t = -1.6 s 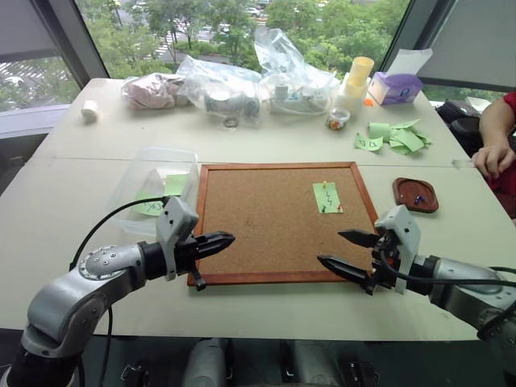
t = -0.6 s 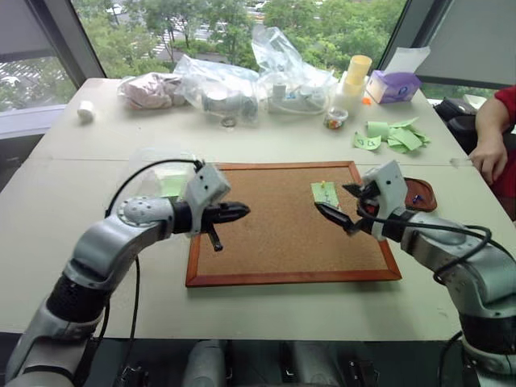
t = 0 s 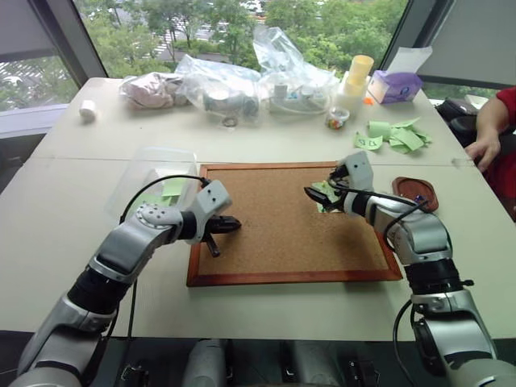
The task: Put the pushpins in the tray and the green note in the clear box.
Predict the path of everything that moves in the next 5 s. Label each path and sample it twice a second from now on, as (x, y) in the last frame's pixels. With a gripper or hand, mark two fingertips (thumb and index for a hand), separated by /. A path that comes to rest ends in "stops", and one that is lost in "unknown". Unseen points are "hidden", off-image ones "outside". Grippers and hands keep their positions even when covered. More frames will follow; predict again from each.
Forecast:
yellow pushpin: (324, 183) (325, 176) (326, 168) hidden hidden hidden hidden (411, 188) (411, 188) (411, 188) hidden
right gripper: (304, 188)/(331, 176) (313, 178)/(329, 171) (322, 168)/(328, 166) (355, 169)/(359, 167) (400, 186)/(404, 184) (387, 188)/(411, 181) (349, 189)/(383, 179) (328, 207)/(352, 199) (336, 203)/(340, 202) (345, 197)/(349, 195) (373, 182)/(377, 180)
human hand: (480, 170)/(468, 162) (477, 165)/(466, 158) (474, 159)/(463, 153) (473, 158)/(463, 152) (473, 157)/(464, 152) (475, 159)/(465, 154) stops

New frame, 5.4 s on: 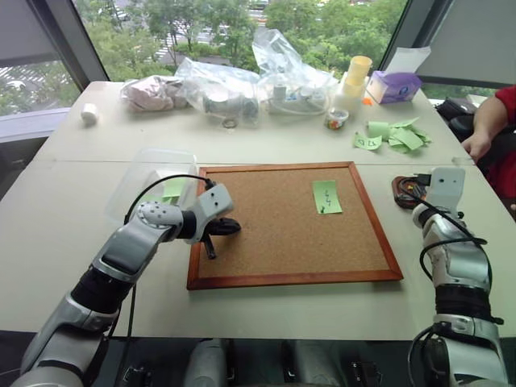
green pushpin: (322, 210) (322, 210) (322, 210) (322, 210) (322, 210) (322, 211) (323, 204) (324, 196) (325, 192) (321, 183) (316, 182)
green note: (327, 198) (327, 198) (327, 198) (327, 198) (327, 198) (327, 198) (328, 190) (328, 182) (327, 177) (322, 164) (315, 164)
left gripper: (241, 228)/(238, 224) (241, 228)/(238, 224) (240, 228)/(237, 224) (241, 228)/(239, 224) (242, 228)/(238, 225) (241, 229)/(238, 226) (241, 230)/(239, 226) (242, 231)/(239, 227) (264, 195)/(247, 181) (314, 158)/(304, 155) (327, 160)/(323, 158)
right gripper: (400, 185)/(404, 182) (397, 190)/(414, 179) (367, 176)/(396, 169) (318, 196)/(347, 182) (309, 210)/(328, 197) (319, 211)/(323, 208) (320, 203)/(324, 200) (321, 195)/(324, 193) (322, 192)/(325, 189) (318, 183)/(321, 179) (313, 182)/(316, 178)

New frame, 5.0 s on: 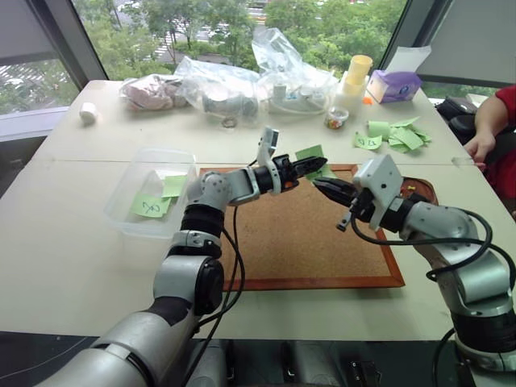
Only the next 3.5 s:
green pushpin: (316, 182) (317, 179) hidden hidden hidden (406, 187) hidden hidden
green note: (315, 164) (306, 177) (296, 183) (296, 190) (296, 192) (296, 191) (270, 158) (150, 161)
left gripper: (327, 160)/(323, 158) (317, 172)/(313, 169) (311, 179)/(307, 177) (312, 186)/(308, 184) (311, 188)/(308, 186) (310, 187)/(307, 185) (282, 151)/(279, 149) (160, 164)/(158, 161)
right gripper: (313, 182)/(316, 178) (313, 179)/(316, 175) (379, 177)/(382, 174) (395, 184)/(399, 182) (391, 187)/(410, 179) (408, 166)/(441, 167) (356, 156)/(389, 144) (285, 206)/(299, 170)
human hand: (480, 164)/(468, 158) (482, 166)/(471, 159) (483, 165)/(473, 159) (478, 161)/(469, 156) (473, 156)/(463, 148) (470, 146)/(459, 139) (471, 152)/(463, 146) (476, 159)/(466, 150)

